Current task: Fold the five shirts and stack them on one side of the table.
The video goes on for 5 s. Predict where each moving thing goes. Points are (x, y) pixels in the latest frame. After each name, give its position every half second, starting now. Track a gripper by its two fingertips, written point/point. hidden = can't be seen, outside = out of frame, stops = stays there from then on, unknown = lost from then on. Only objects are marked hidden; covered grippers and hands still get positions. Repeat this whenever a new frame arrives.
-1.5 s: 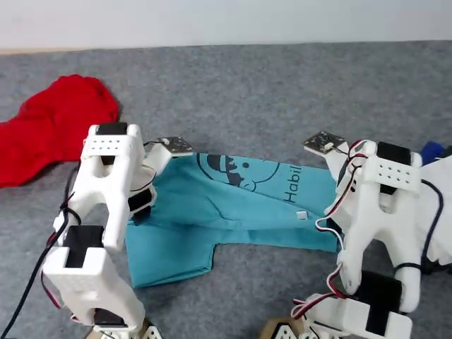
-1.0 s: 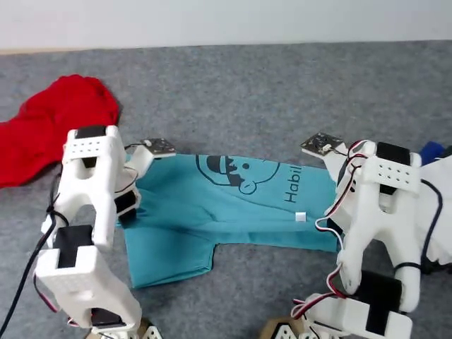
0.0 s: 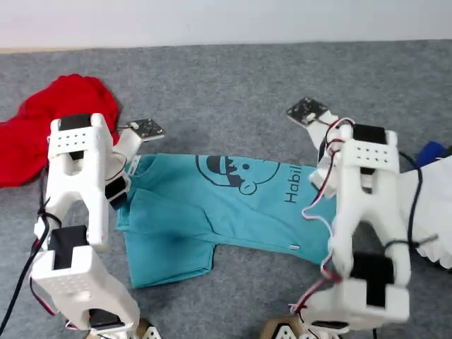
left gripper: (100, 208)/(119, 210) (78, 187)/(97, 188) (56, 167)/(76, 166) (66, 168)/(87, 169) (98, 183)/(119, 187) (126, 196)/(143, 201) (133, 195)/(140, 197) (118, 191)/(129, 193) (77, 197)/(97, 194) (24, 224)/(44, 220) (1, 243)/(19, 240)
right gripper: (324, 200)/(341, 191) (310, 179)/(327, 172) (296, 159)/(313, 153) (303, 164)/(320, 159) (323, 187)/(341, 183) (340, 206)/(358, 203) (338, 211)/(357, 208) (329, 213)/(347, 209) (308, 215)/(326, 209) (246, 233)/(260, 221) (191, 268)/(198, 249)

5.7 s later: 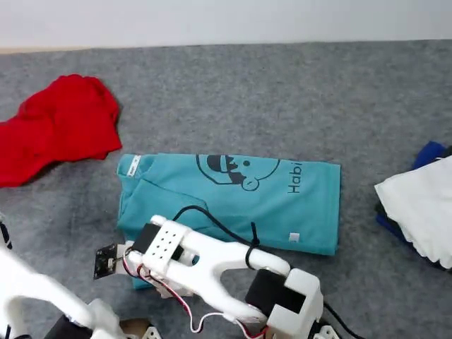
teal printed shirt: (222, 210) (222, 210) (222, 209) (225, 206) (228, 204) stops
left gripper: (0, 254)/(10, 249) (0, 254)/(10, 249) (0, 254)/(10, 249) (0, 254)/(10, 249) (0, 254)/(10, 249) (0, 255)/(11, 250) (0, 256)/(13, 251) (1, 258)/(16, 253) stops
right gripper: (179, 294)/(180, 272) (173, 282)/(175, 270) (169, 267)/(171, 263) (174, 243)/(177, 239) (180, 219)/(184, 214) (183, 198)/(190, 191) (180, 206)/(190, 196) (172, 218)/(180, 208) (169, 202)/(177, 191) (159, 214)/(167, 204) (153, 213)/(162, 203)

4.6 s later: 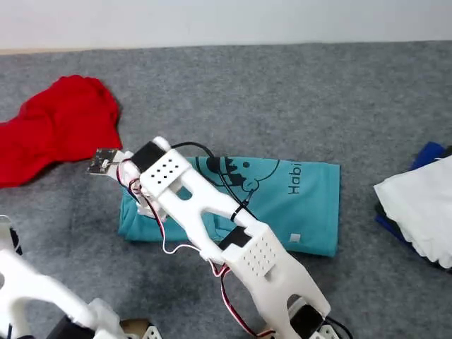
teal printed shirt: (230, 202) (230, 202) (230, 202) (230, 202) (230, 202) (230, 202) (237, 201) (210, 198) (198, 198) (185, 197) (178, 197)
left gripper: (2, 259)/(18, 255) (2, 259)/(18, 255) (8, 264)/(21, 260) (13, 270)/(23, 264) (16, 273)/(25, 267) stops
right gripper: (157, 218)/(165, 208) (153, 211)/(162, 201) (209, 202)/(228, 198) (266, 194)/(294, 195) (301, 194)/(339, 198) (303, 204)/(338, 206) (320, 196)/(327, 198) (237, 185)/(244, 184) (201, 186)/(207, 183) (165, 187)/(171, 183) (142, 194)/(147, 189)

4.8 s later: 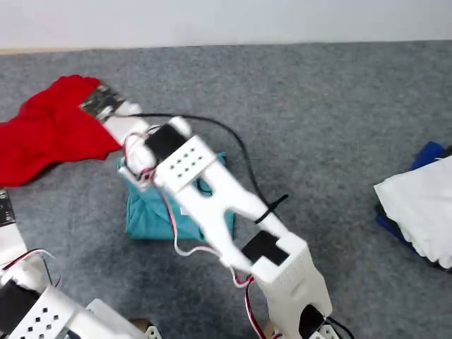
right gripper: (143, 188)/(149, 183) (139, 204)/(145, 198) (136, 220)/(141, 214) (157, 207)/(162, 202) (170, 198)/(175, 194) (172, 195)/(177, 190) (154, 199)/(159, 194) (137, 207)/(142, 201) (152, 211)/(158, 204) (147, 225)/(153, 218) (141, 240)/(148, 232)

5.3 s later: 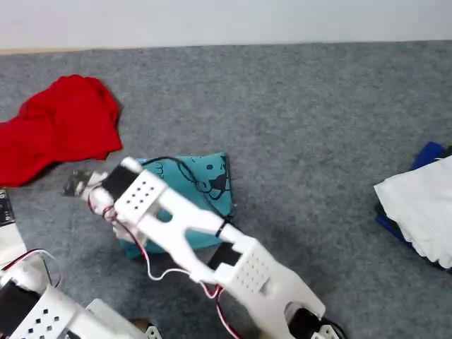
teal printed shirt: (174, 205) (174, 205) (174, 205) (176, 204) (178, 203) (178, 203) (178, 203) (181, 202) (202, 199) (219, 178) (235, 157)
right gripper: (140, 242)/(147, 233) (144, 244)/(151, 234) (154, 200)/(164, 189) (189, 177)/(201, 167) (214, 162)/(230, 153) (202, 180)/(227, 175) (200, 206)/(230, 197) (206, 204)/(219, 200) (231, 194)/(242, 190) (245, 167)/(258, 161) (258, 141)/(275, 131)

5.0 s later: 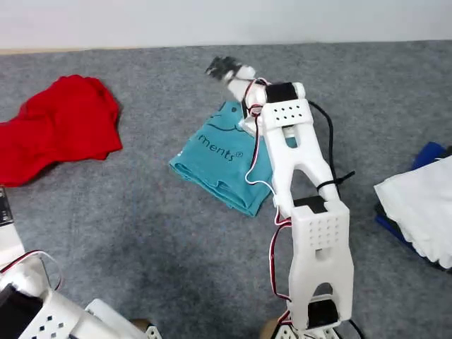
teal printed shirt: (235, 157) (235, 157) (235, 157) (233, 158) (245, 156) (314, 143) (382, 146) (422, 185) (432, 198) (432, 204) (428, 215)
right gripper: (258, 141)/(275, 131) (245, 148)/(269, 147) (232, 155)/(262, 162) (238, 155)/(256, 159) (256, 150)/(264, 152) (322, 131)/(330, 133) (393, 131)/(400, 135) (438, 157)/(445, 162) outside outside (402, 188)/(420, 199)

